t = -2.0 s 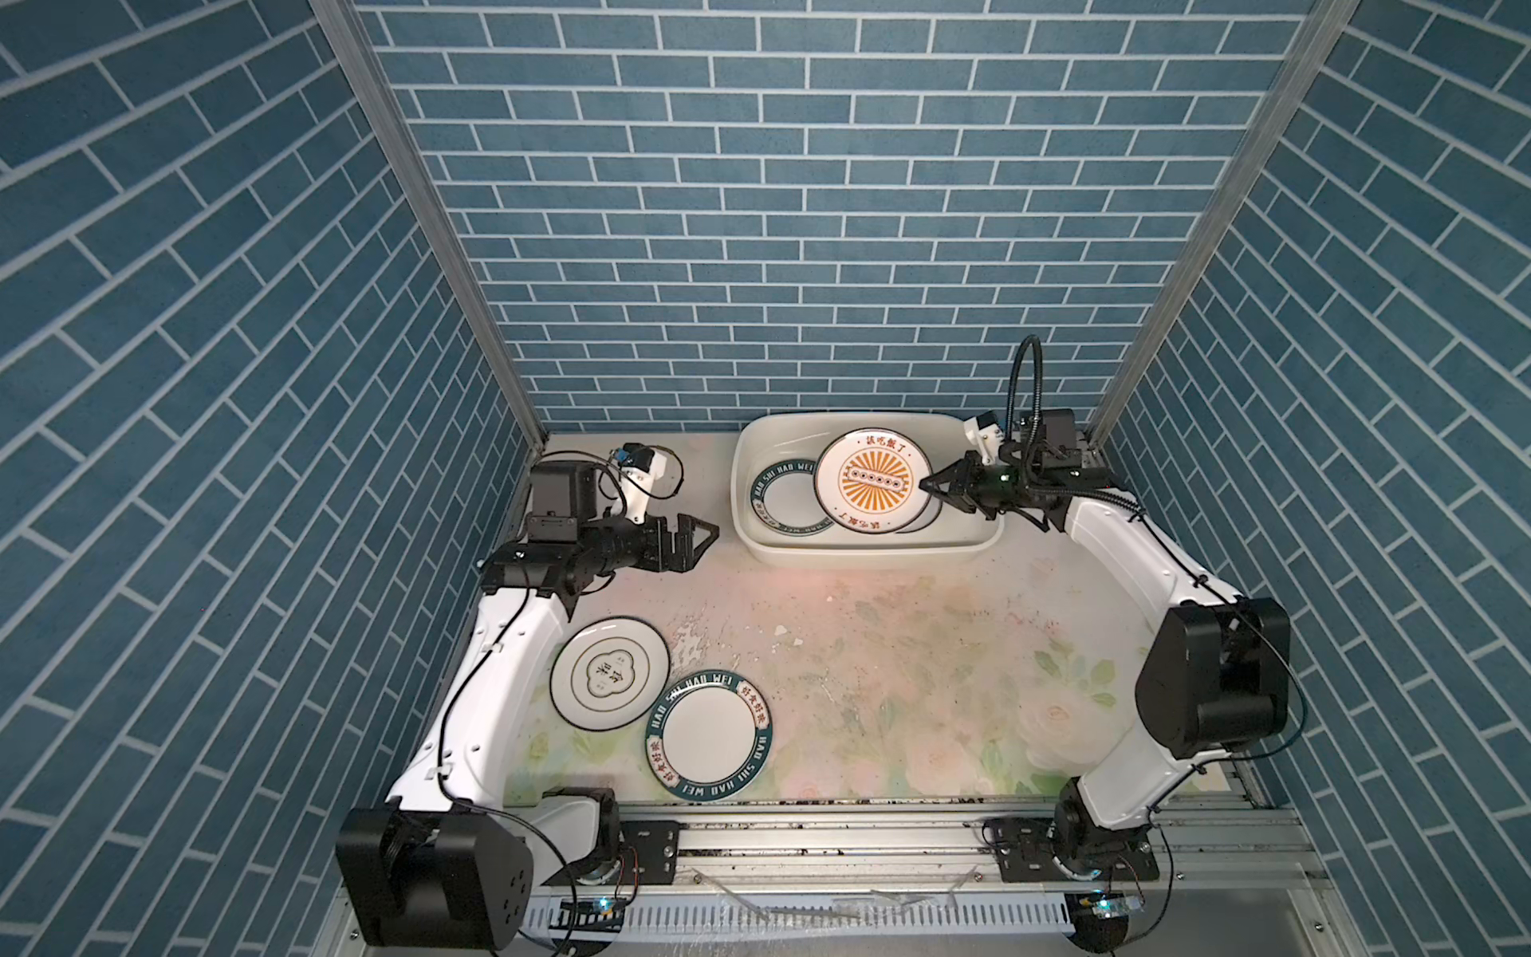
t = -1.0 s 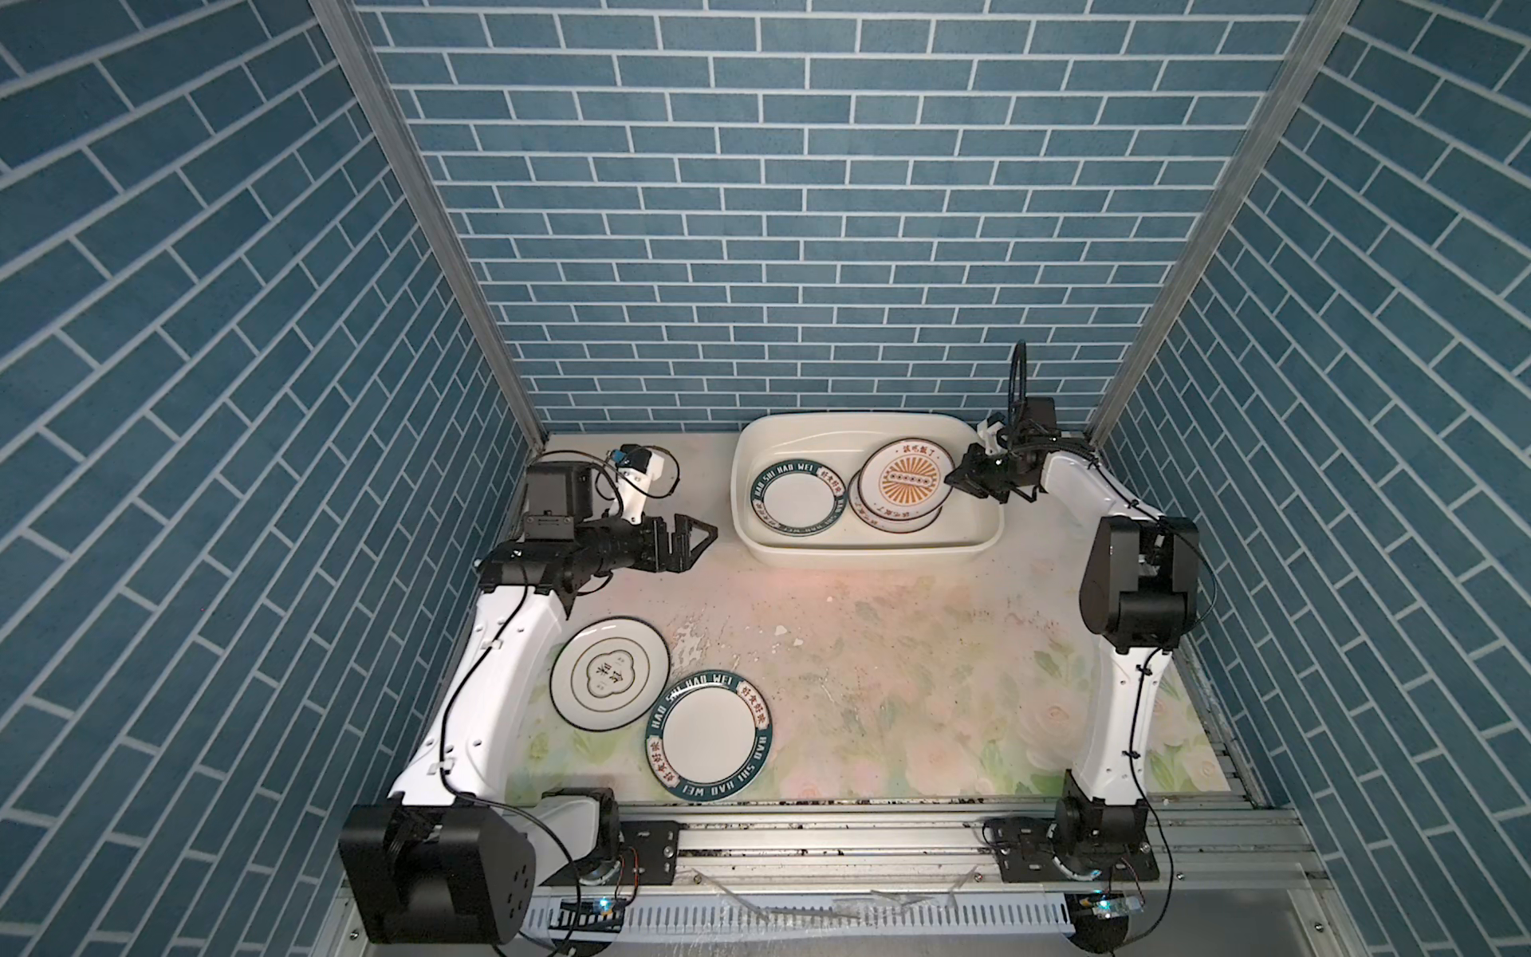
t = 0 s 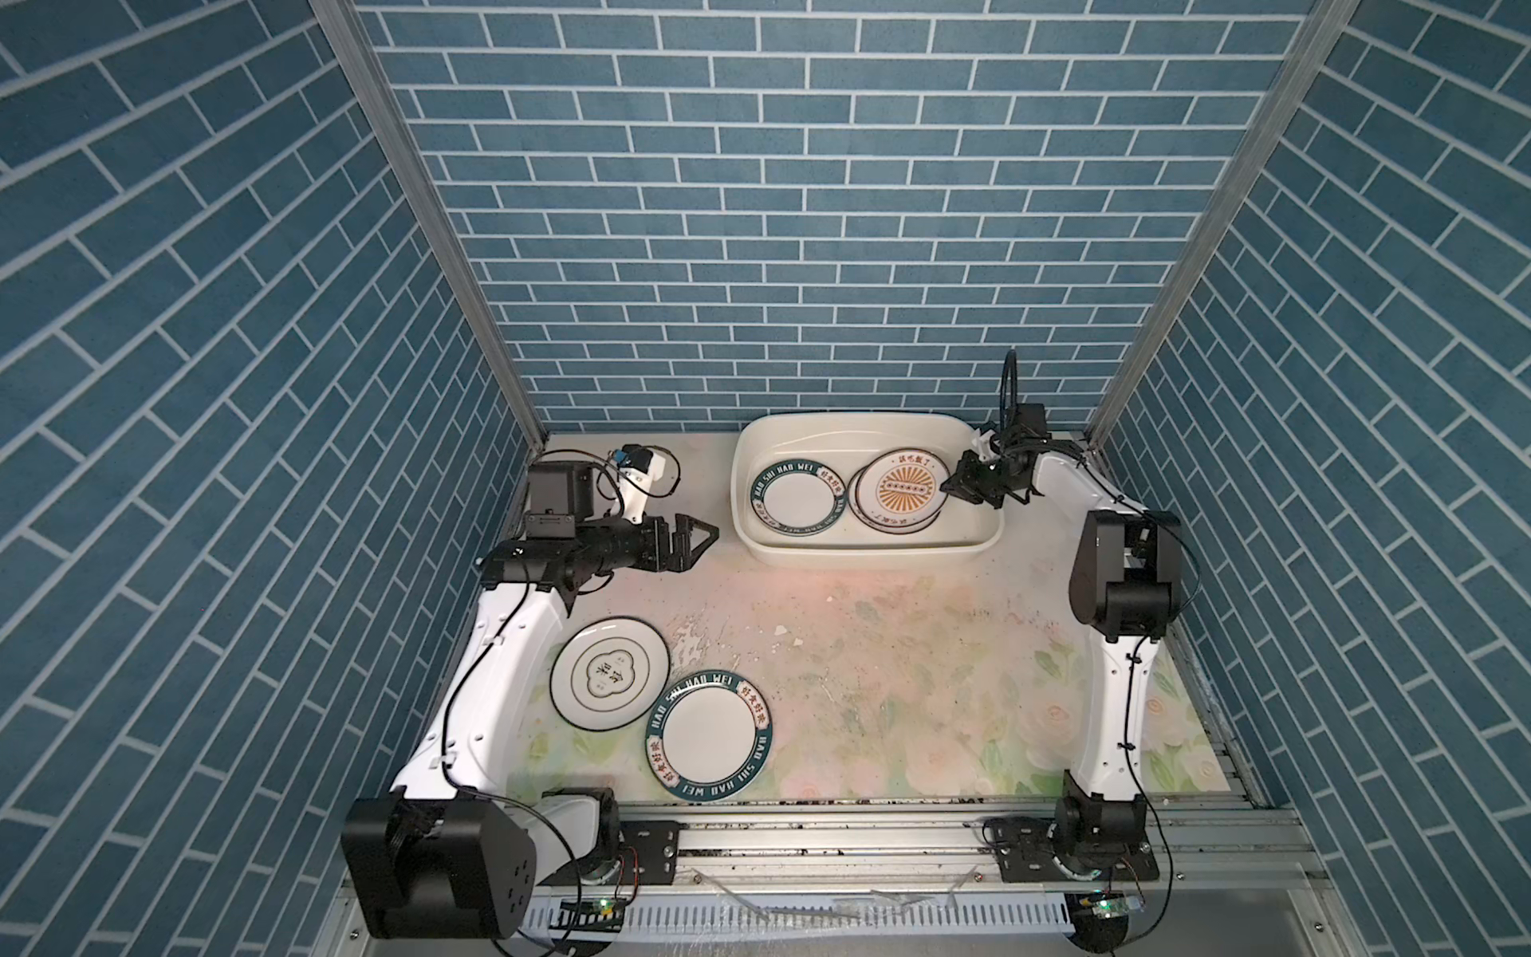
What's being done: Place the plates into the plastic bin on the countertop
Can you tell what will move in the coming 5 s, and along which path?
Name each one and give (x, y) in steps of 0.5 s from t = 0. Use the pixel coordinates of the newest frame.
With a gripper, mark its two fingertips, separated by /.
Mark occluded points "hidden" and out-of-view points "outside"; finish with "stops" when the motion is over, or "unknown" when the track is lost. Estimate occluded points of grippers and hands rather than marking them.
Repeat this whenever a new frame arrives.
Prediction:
robot's left gripper: (669, 527)/(716, 532) (669, 527)/(716, 532) (669, 527)/(717, 532) (669, 527)/(717, 532) (671, 529)/(718, 533) (667, 538)/(715, 537) (662, 572)/(710, 561) (669, 578)/(715, 565) (674, 570)/(719, 560) stops
robot's right gripper: (941, 488)/(942, 489) (939, 489)/(941, 491) (935, 495)/(940, 499) (936, 496)/(943, 500) (937, 494)/(945, 498) (944, 477)/(953, 482) (902, 514)/(917, 515) (846, 675)/(863, 673) (793, 705)/(809, 704) (771, 712)/(786, 712) (761, 709)/(774, 709)

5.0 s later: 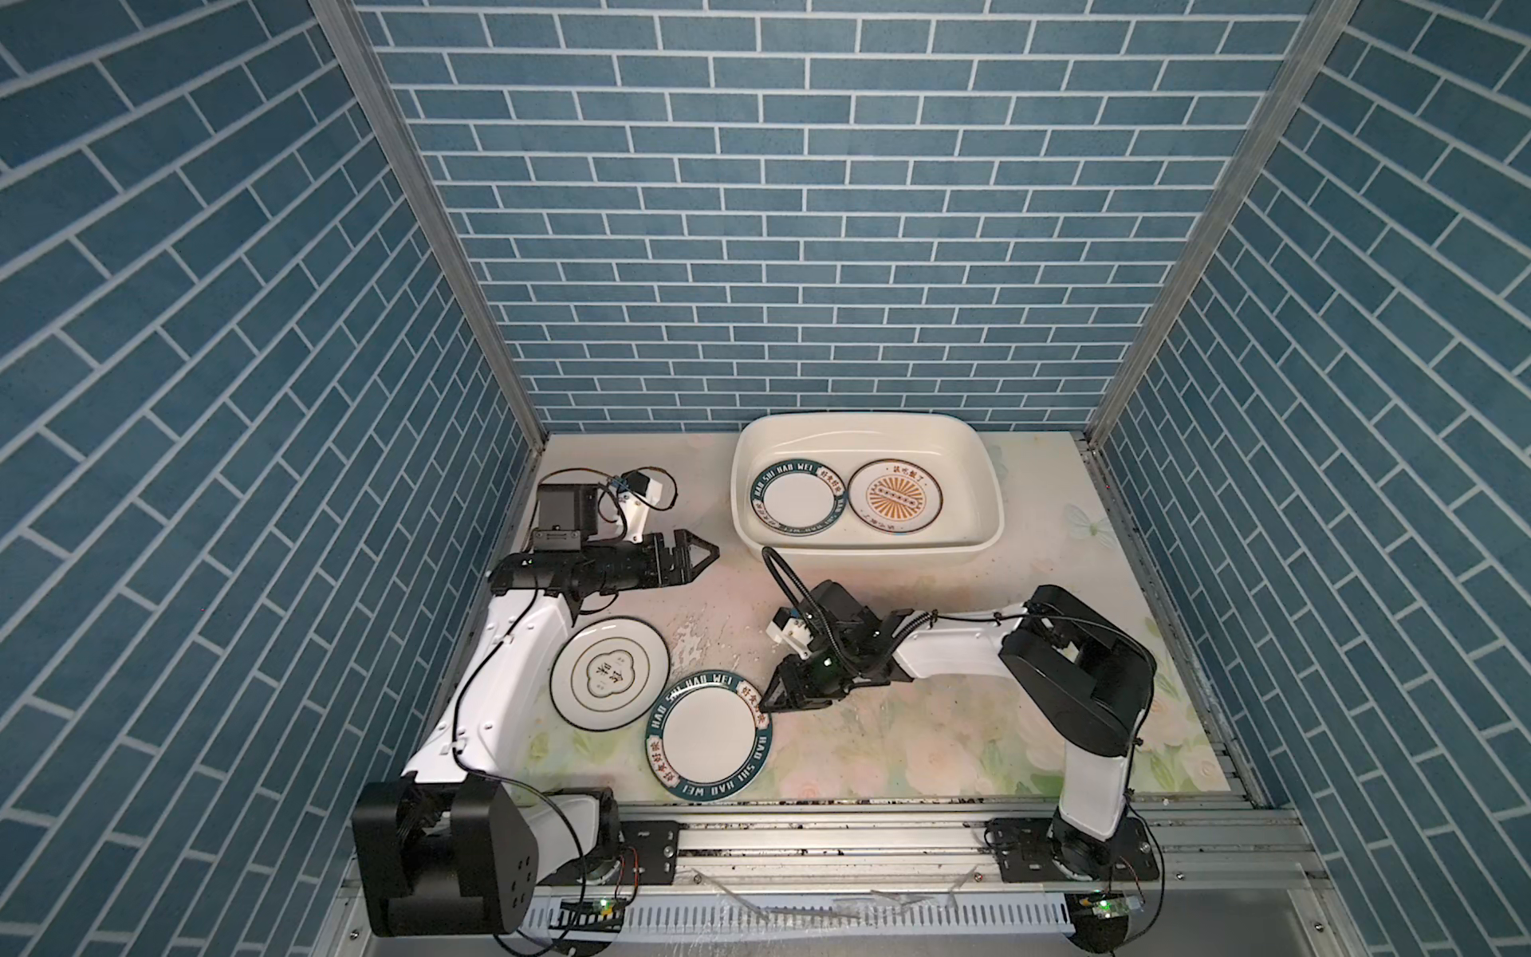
green-rimmed lettered plate: (708, 734) (708, 734) (708, 734) (708, 734) (706, 734) (715, 733) (727, 729) (724, 690) (745, 626) (793, 527) (857, 498)
robot's left gripper: (672, 559)/(717, 552) (673, 558)/(717, 551) (672, 557)/(715, 550) (670, 556)/(713, 548) (671, 556)/(713, 548) (668, 554)/(710, 546) (645, 539)/(687, 528) (640, 536)/(683, 527) (638, 520)/(683, 521) stops
robot's right gripper: (761, 709)/(774, 709) (756, 710)/(768, 710) (755, 710)/(765, 710) (752, 708)/(761, 708) (756, 708)/(757, 708) (764, 705)/(766, 705) (775, 700)/(777, 700) (776, 670)/(777, 671) (798, 609)/(799, 609) (848, 510)/(849, 511) (930, 481)/(931, 482)

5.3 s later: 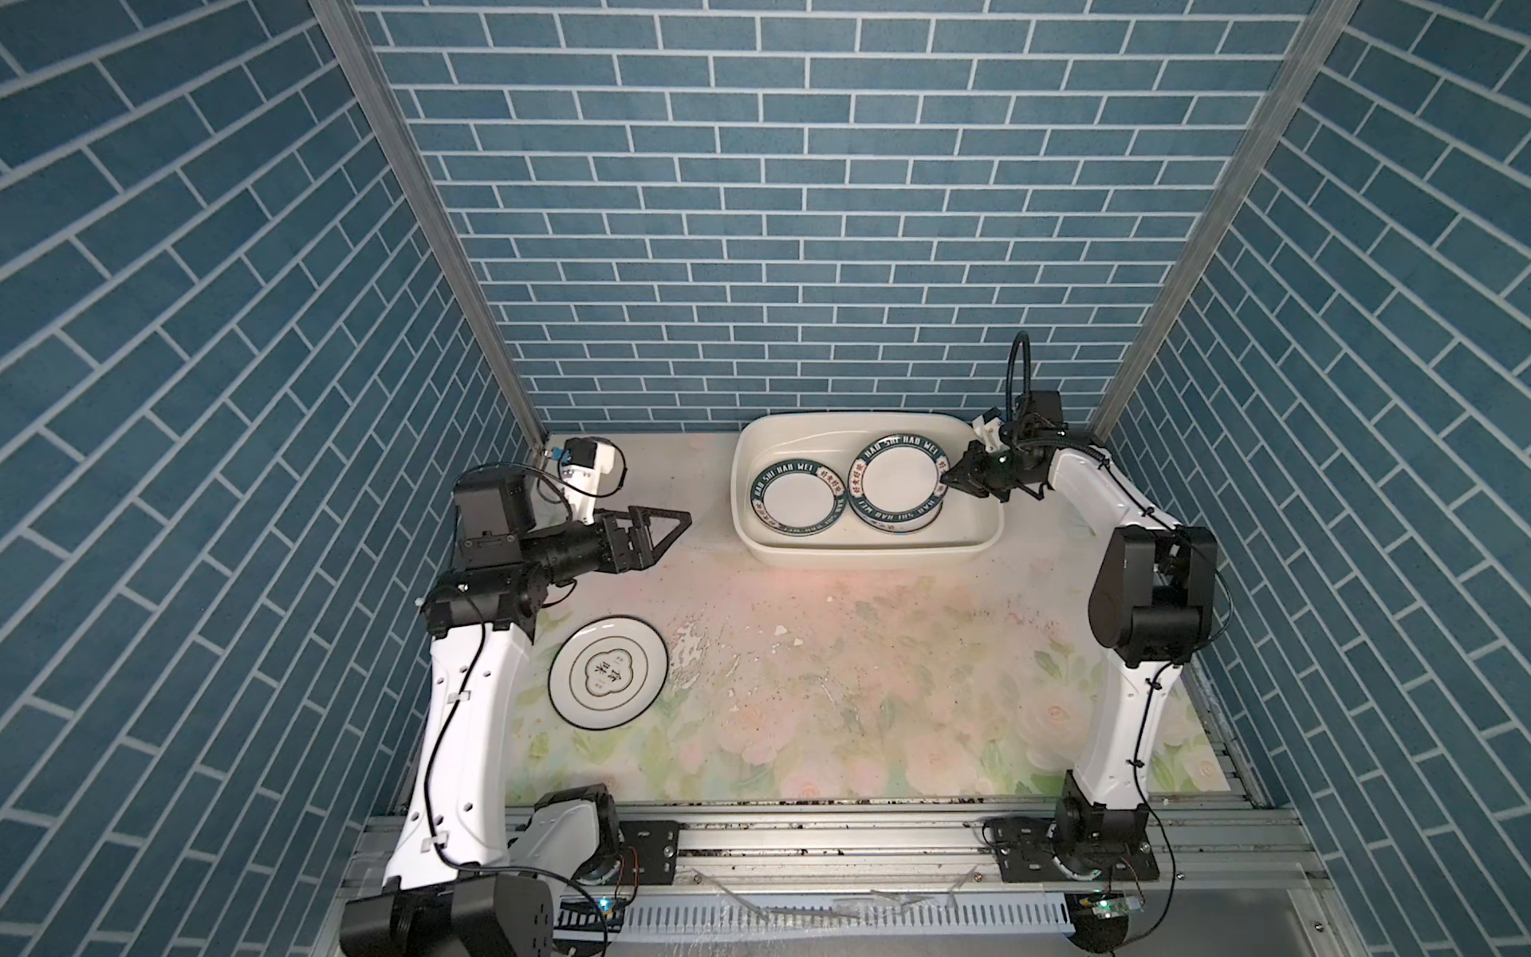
robot's left gripper: (649, 518)/(688, 517) (650, 518)/(688, 517) (650, 518)/(688, 517) (650, 518)/(688, 517) (650, 518)/(688, 517) (648, 519)/(687, 517) (592, 581)/(638, 549) (545, 640)/(586, 591) (532, 669)/(577, 619) (547, 686)/(589, 636) (573, 671)/(610, 622)
robot's right gripper: (943, 479)/(944, 480) (945, 485)/(946, 486) (943, 487)/(944, 488) (943, 488)/(944, 489) (940, 496)/(945, 499) (943, 494)/(950, 497) (961, 445)/(971, 448) (835, 543)/(848, 543) (820, 566)/(833, 566) (799, 584)/(811, 584) (769, 619)/(783, 618)

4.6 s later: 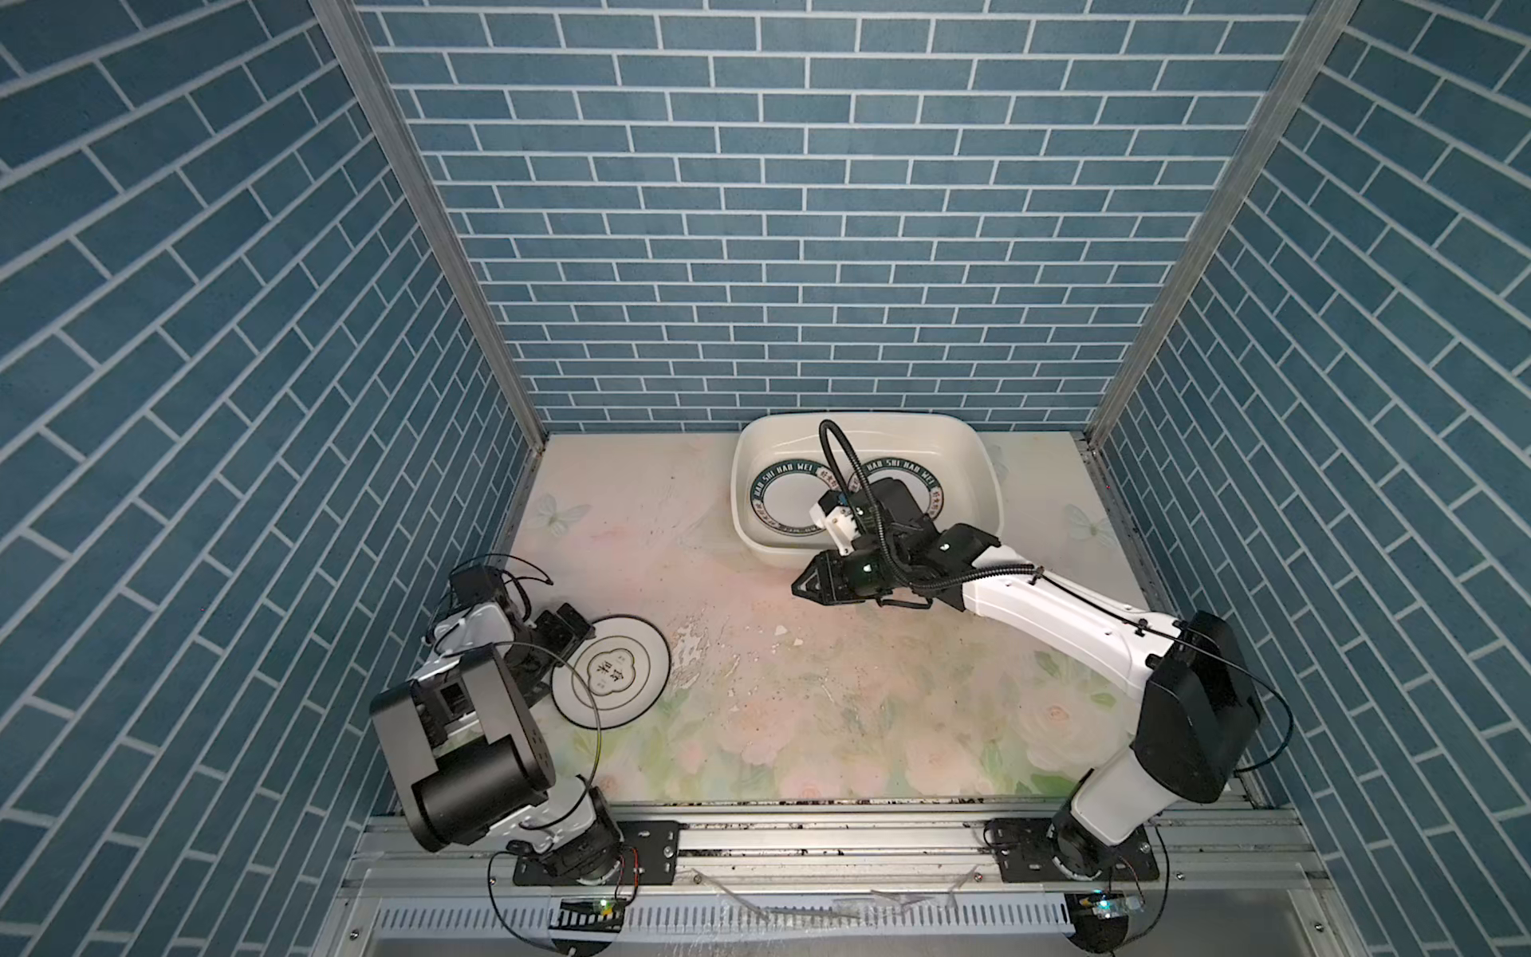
white plate with thin dark rim: (610, 672) (639, 660) (679, 650) (690, 646) (693, 646) (697, 642) (700, 640) (701, 639) (699, 641) (692, 633) (687, 598)
robot's left gripper: (551, 687)/(592, 636) (583, 666)/(619, 618) (630, 658)/(666, 617) (640, 658)/(676, 618) (641, 658)/(678, 619) (648, 657)/(685, 620) (656, 656)/(693, 620) (653, 659)/(691, 623) (629, 629)/(674, 601) (590, 594)/(633, 561) (573, 527)/(618, 501)
robot's right gripper: (793, 589)/(805, 588) (761, 630)/(776, 630) (756, 653)/(771, 654) (752, 661)/(767, 662) (736, 644)/(751, 645) (740, 639)/(751, 641) (744, 638)/(751, 640) (747, 637)/(748, 638) (747, 639)/(748, 640) (741, 629)/(743, 629) (736, 593)/(738, 594)

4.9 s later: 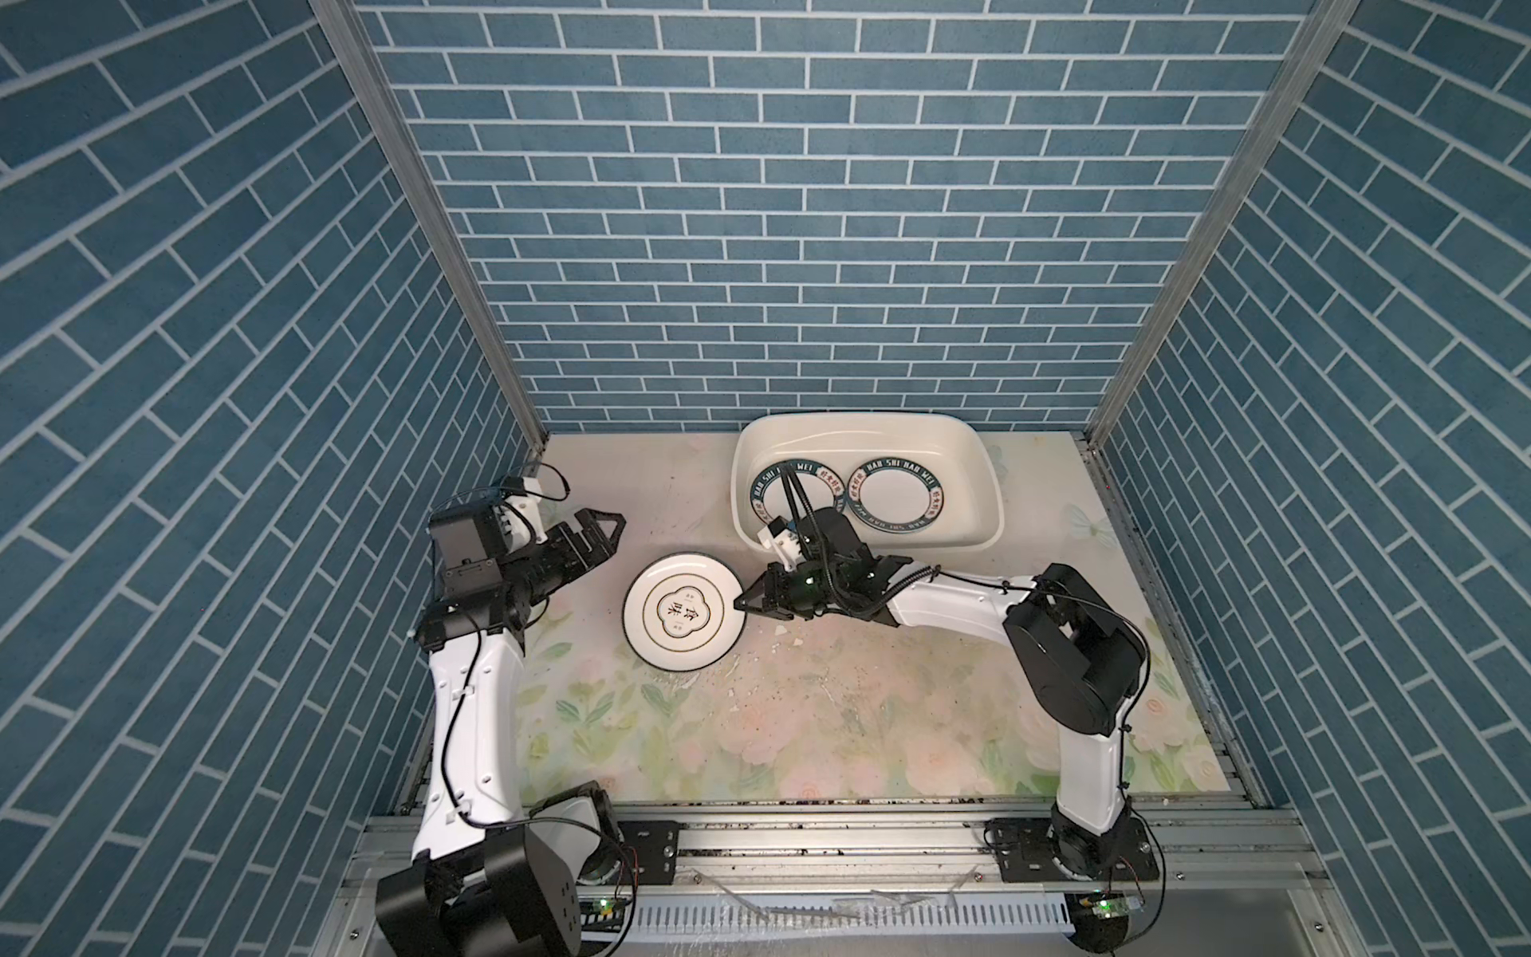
white plate with thin dark rim: (684, 610) (703, 551) (767, 497) (816, 464) (859, 457) (885, 464) (899, 481) stops
robot's left gripper: (577, 548)/(621, 519) (564, 487)/(608, 462) (589, 492)/(628, 471) (660, 500)/(698, 495) (661, 505)/(700, 500) (672, 502)/(708, 497) stops
robot's right gripper: (736, 603)/(738, 603) (754, 543)/(756, 544) (827, 477)/(828, 478) (863, 468)/(864, 469) (904, 455)/(906, 456) (939, 474)/(940, 475) (942, 485)/(943, 486) stops

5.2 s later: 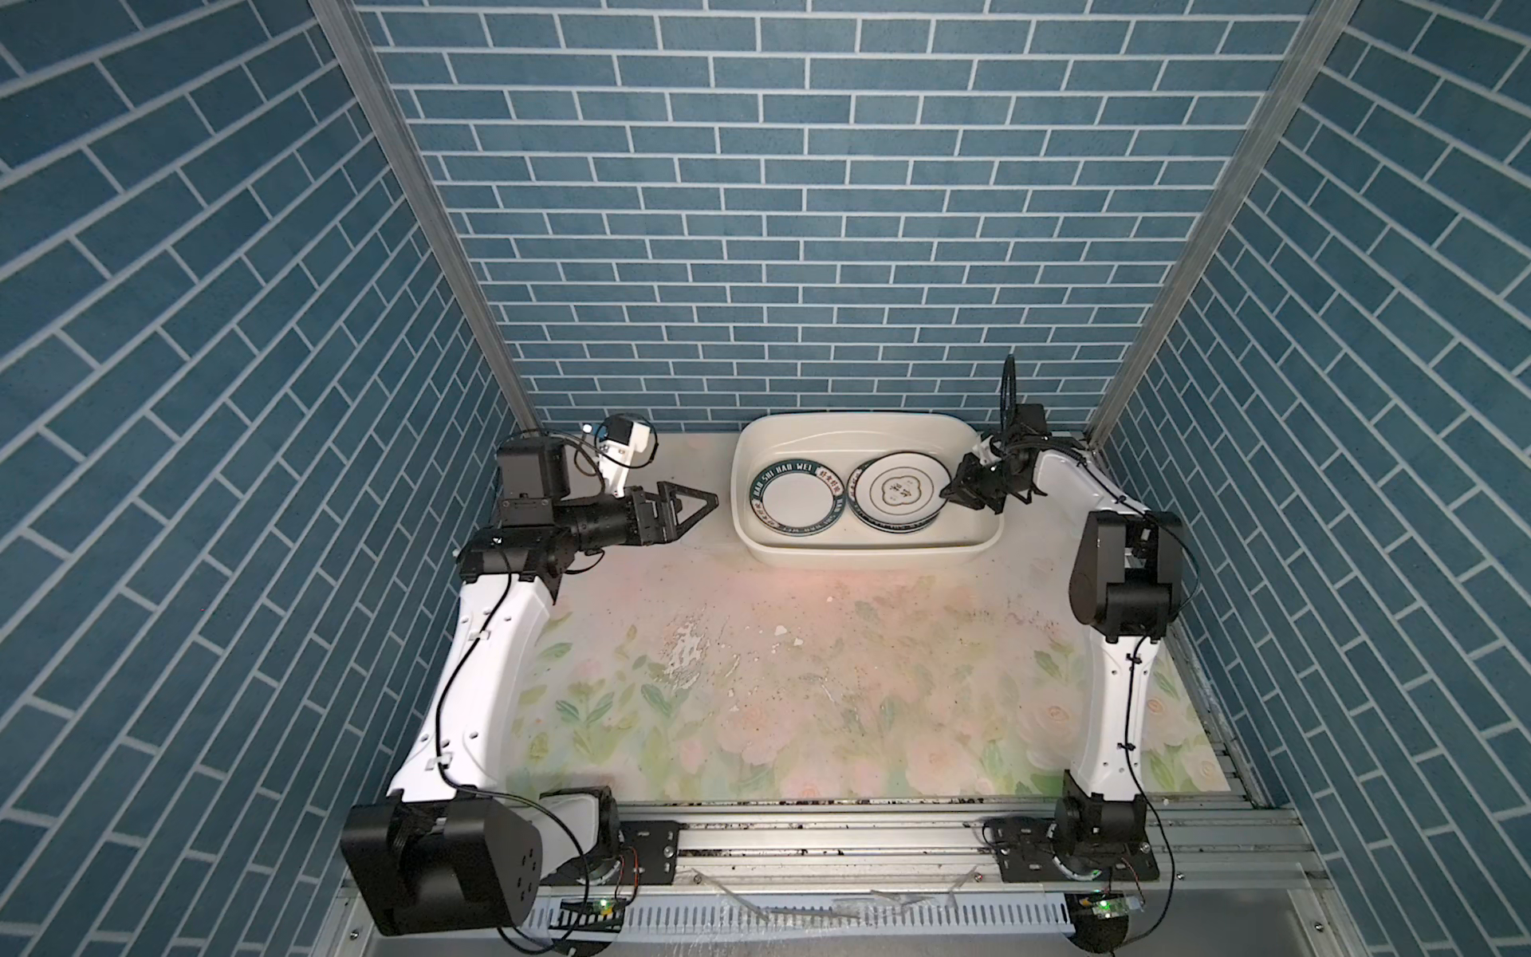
robot's left gripper: (682, 503)/(716, 500) (682, 503)/(716, 500) (683, 506)/(717, 502) (684, 504)/(717, 500) (684, 502)/(717, 497) (683, 504)/(716, 499) (623, 516)/(680, 513) (613, 523)/(671, 521) (605, 526)/(663, 521) (605, 533)/(662, 532) (608, 533)/(666, 535)
robot's right gripper: (940, 494)/(943, 496) (939, 496)/(943, 500) (937, 498)/(942, 501) (937, 498)/(942, 502) (939, 500)/(943, 503) (942, 487)/(947, 490) (955, 437)/(969, 446) (966, 473)/(1011, 492) (1008, 499)/(1066, 509) (1042, 524)/(1104, 537) (1057, 554)/(1120, 570)

